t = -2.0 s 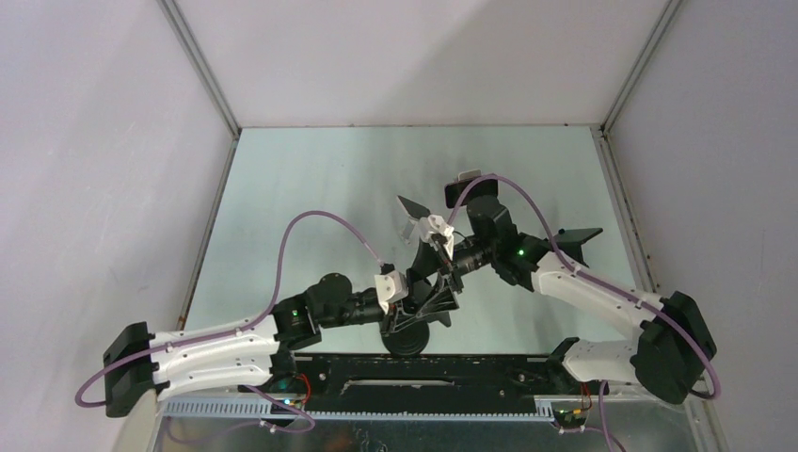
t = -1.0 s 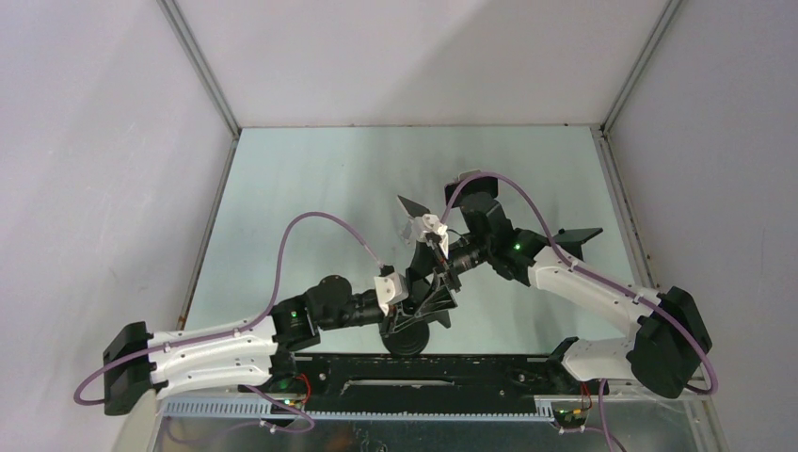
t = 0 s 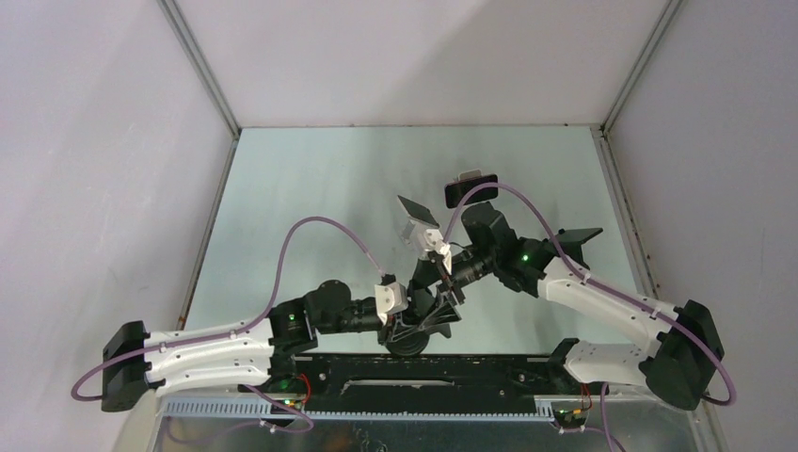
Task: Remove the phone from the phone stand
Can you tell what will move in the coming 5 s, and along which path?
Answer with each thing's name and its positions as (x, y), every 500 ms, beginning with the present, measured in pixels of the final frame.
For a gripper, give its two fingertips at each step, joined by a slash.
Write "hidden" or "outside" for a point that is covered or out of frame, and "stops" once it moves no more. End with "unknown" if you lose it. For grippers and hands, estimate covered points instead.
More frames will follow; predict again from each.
black phone: (424, 303) (426, 314) (429, 325) (431, 332) (434, 333) (440, 329) (455, 291) (473, 277) (477, 281) stops
black clamp stand with round base: (410, 325) (412, 330) (414, 336) (415, 339) (415, 341) (416, 338) (396, 320) (359, 294) (339, 293) stops
robot's left gripper: (428, 319)/(429, 329) (431, 331)/(431, 340) (432, 344)/(431, 354) (429, 347)/(428, 357) (429, 343)/(428, 353) (428, 341)/(427, 351) (413, 313)/(415, 322) (364, 270)/(370, 277) (346, 274)/(353, 280) stops
robot's right gripper: (416, 321)/(406, 293) (424, 332)/(411, 304) (429, 348)/(414, 319) (426, 358)/(413, 326) (427, 359)/(416, 325) (433, 353)/(425, 317) (433, 291)/(449, 266) (460, 264)/(487, 261) (464, 268)/(490, 266) (463, 271)/(488, 269) (461, 274)/(493, 272)

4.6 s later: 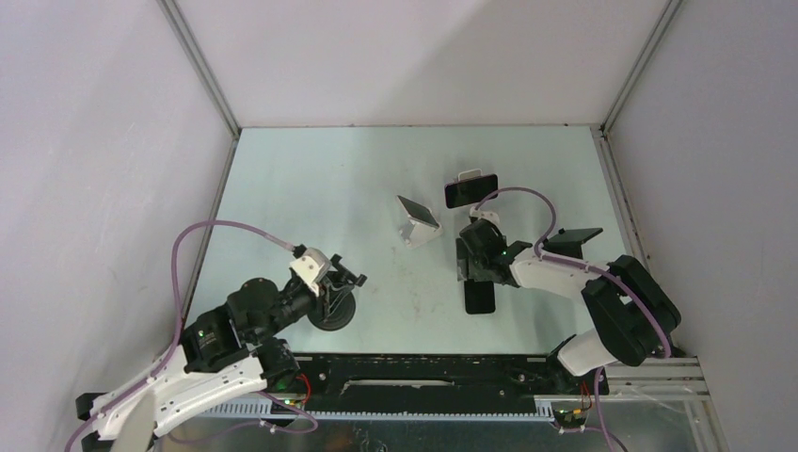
black clamp stand with round base: (335, 295) (337, 292) (324, 258) (299, 199) (292, 191) (297, 193) stops
robot's left gripper: (346, 276)/(353, 282) (346, 271)/(353, 277) (329, 226)/(337, 228) (293, 169)/(302, 168) (279, 162)/(285, 161) (282, 167)/(295, 164) (258, 165)/(289, 155) (233, 188)/(266, 170) (242, 226)/(276, 208) (252, 223)/(287, 205) (255, 213)/(291, 199)
robot's right gripper: (463, 272)/(489, 270) (461, 274)/(494, 273) (460, 261)/(496, 261) (456, 284)/(492, 281) (451, 302)/(486, 294) (449, 306)/(484, 297) (455, 301)/(491, 294) (463, 292)/(500, 286) (472, 288)/(508, 285) (480, 287)/(517, 285) (487, 284)/(524, 284)

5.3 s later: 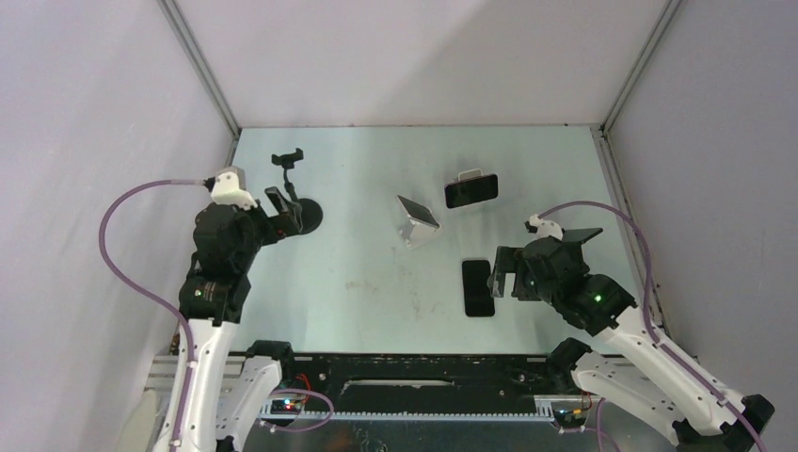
robot's left gripper: (261, 214)/(298, 205) (290, 217)/(323, 217) (338, 234)/(366, 245) (321, 242)/(354, 256) (302, 253)/(338, 267) stops
robot's right gripper: (490, 281)/(527, 281) (495, 277)/(532, 278) (526, 241)/(567, 249) (591, 229)/(627, 257) (585, 222)/(610, 250) (583, 222)/(610, 249) (465, 198)/(492, 183) (440, 203)/(434, 171) (429, 192)/(419, 160) (426, 181)/(425, 151) (440, 189)/(434, 156)

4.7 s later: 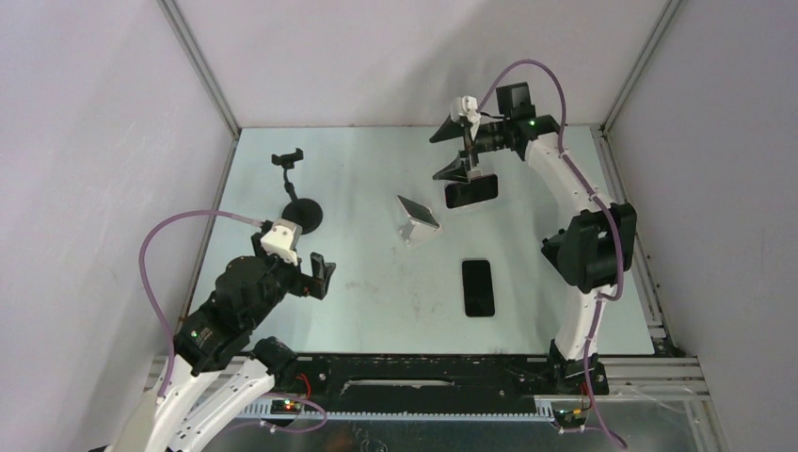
robot's right gripper: (433, 176)/(430, 142) (440, 210)/(431, 180) (434, 217)/(421, 189) (431, 218)/(417, 190) (424, 223)/(409, 195) (421, 226)/(406, 199) (417, 228)/(401, 200) (415, 229)/(401, 205) (414, 228)/(402, 207) (414, 221)/(401, 198) (413, 214)/(404, 188)

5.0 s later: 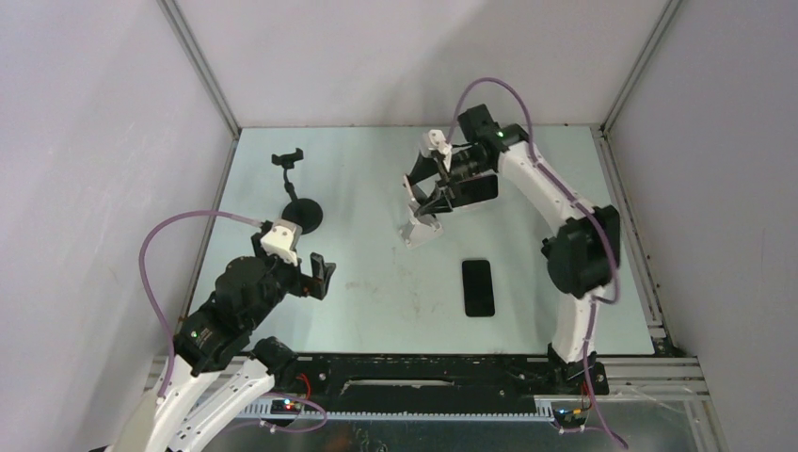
black phone with light rim: (418, 197) (421, 192) (476, 224) (512, 259) (513, 271) (512, 280) (510, 284) stops
robot's right gripper: (413, 214)/(404, 188) (403, 195)/(418, 175) (461, 216)/(489, 215) (500, 252)/(528, 254) (498, 262)/(525, 263) (497, 275)/(525, 275) (495, 278)/(522, 277) (492, 281)/(525, 280) (496, 279)/(529, 277) (491, 227)/(524, 219) (461, 231)/(475, 199)

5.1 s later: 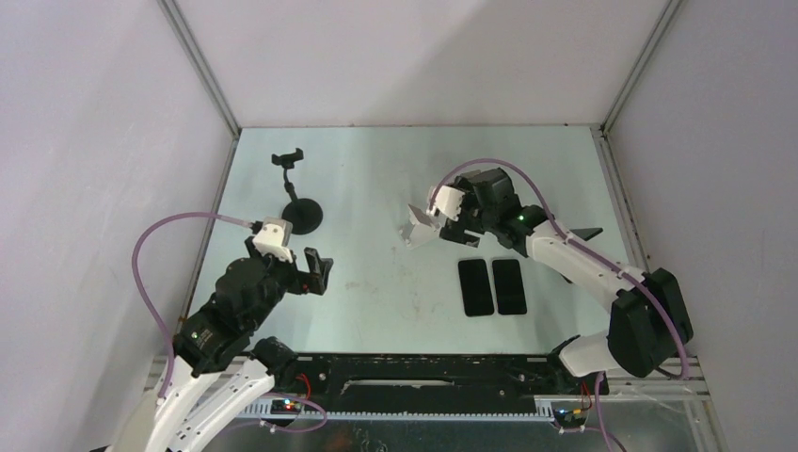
dark blue-black phone: (471, 190) (471, 190) (471, 190) (471, 190) (471, 190) (471, 190) (472, 186) (474, 180) (474, 201) (456, 250) (441, 291)
robot's right gripper: (458, 230)/(467, 196) (451, 222)/(449, 189) (452, 217)/(449, 186) (453, 212)/(450, 182) (452, 209)/(450, 180) (450, 203)/(449, 181) (449, 195)/(448, 172) (454, 179)/(459, 155) (456, 184)/(478, 167) (443, 231)/(469, 231) (428, 269)/(453, 271)

